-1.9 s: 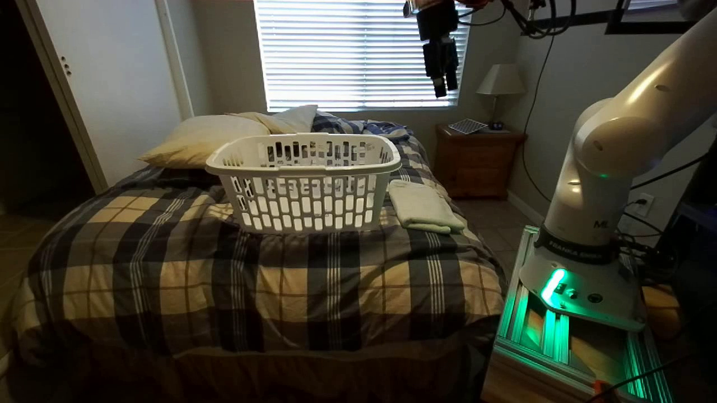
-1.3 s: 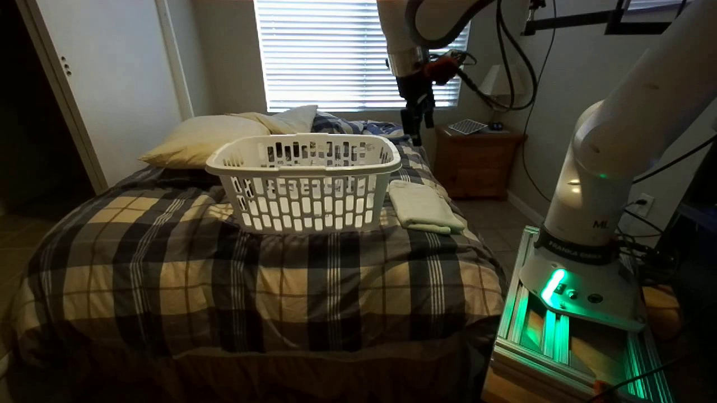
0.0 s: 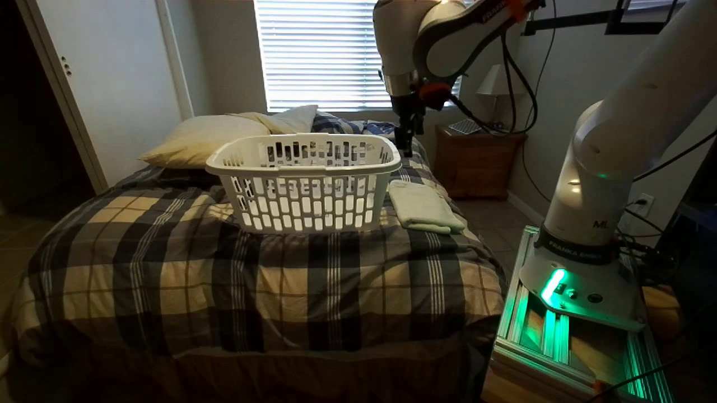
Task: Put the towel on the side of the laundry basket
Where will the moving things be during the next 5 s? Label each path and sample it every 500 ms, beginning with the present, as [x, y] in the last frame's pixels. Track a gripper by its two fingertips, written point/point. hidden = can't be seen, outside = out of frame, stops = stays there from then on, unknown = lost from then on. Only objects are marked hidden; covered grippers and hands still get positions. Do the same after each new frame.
gripper: [419, 133]/[409, 154] [411, 159]/[397, 179] [420, 182]/[405, 201] [423, 182]/[405, 200] [423, 184]/[404, 202] [424, 189]/[408, 211] [427, 200]/[413, 222] [423, 199]/[409, 221] [411, 204]/[399, 227] [407, 214]/[399, 231] [414, 220]/[412, 226]

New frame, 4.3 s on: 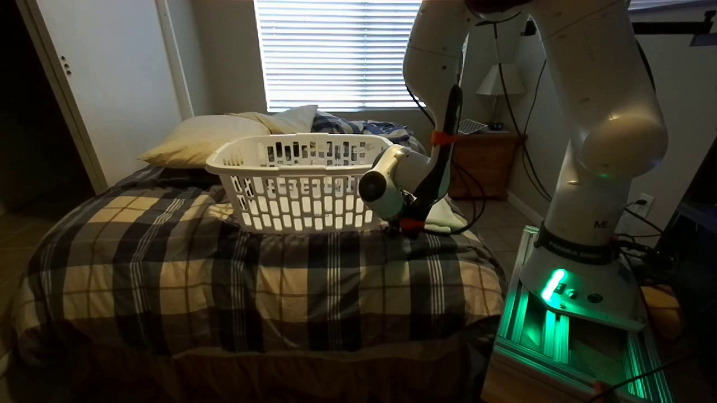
pale striped towel: [425, 207] [426, 207] [427, 207] [430, 206] [437, 204] [443, 198] [445, 188] [445, 187] [445, 175] [447, 165] [449, 164]
gripper: [408, 210]/[397, 231] [411, 219]/[407, 229] [420, 220]/[419, 223] [436, 210]/[434, 212] [443, 200]/[441, 203] [459, 179]/[457, 182] [456, 156]/[454, 159] [456, 156]/[454, 159] [462, 133]/[459, 136] [469, 104]/[465, 106] [469, 105]/[466, 107]

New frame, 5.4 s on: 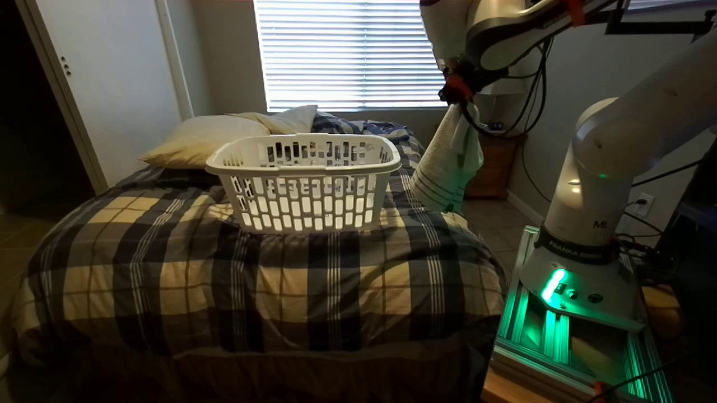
pale striped towel: [448, 161] [440, 148] [430, 141] [426, 140] [423, 140] [418, 142] [410, 142] [400, 139] [384, 131] [374, 130] [371, 134]
gripper: [469, 102]/[466, 104] [462, 90]/[459, 91] [447, 84]/[443, 84] [437, 82]/[433, 82] [437, 82]/[434, 82] [425, 82]/[421, 82] [410, 87]/[407, 87] [388, 88]/[385, 87] [370, 88]/[367, 87] [353, 86]/[351, 84] [350, 97]/[348, 96]

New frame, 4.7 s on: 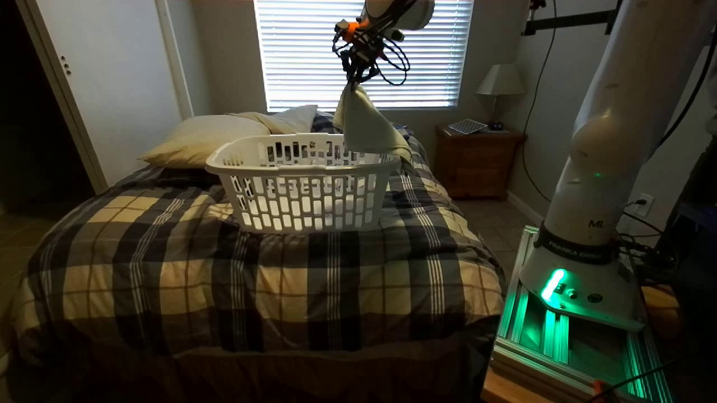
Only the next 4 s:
pale striped towel: [371, 130] [371, 136] [372, 139] [380, 159] stops
gripper: [351, 89]/[349, 87] [352, 101]/[349, 99] [353, 104]/[350, 102] [357, 111]/[345, 104] [365, 110]/[341, 99] [394, 92]/[365, 89] [416, 72]/[389, 77] [418, 62]/[390, 69] unknown

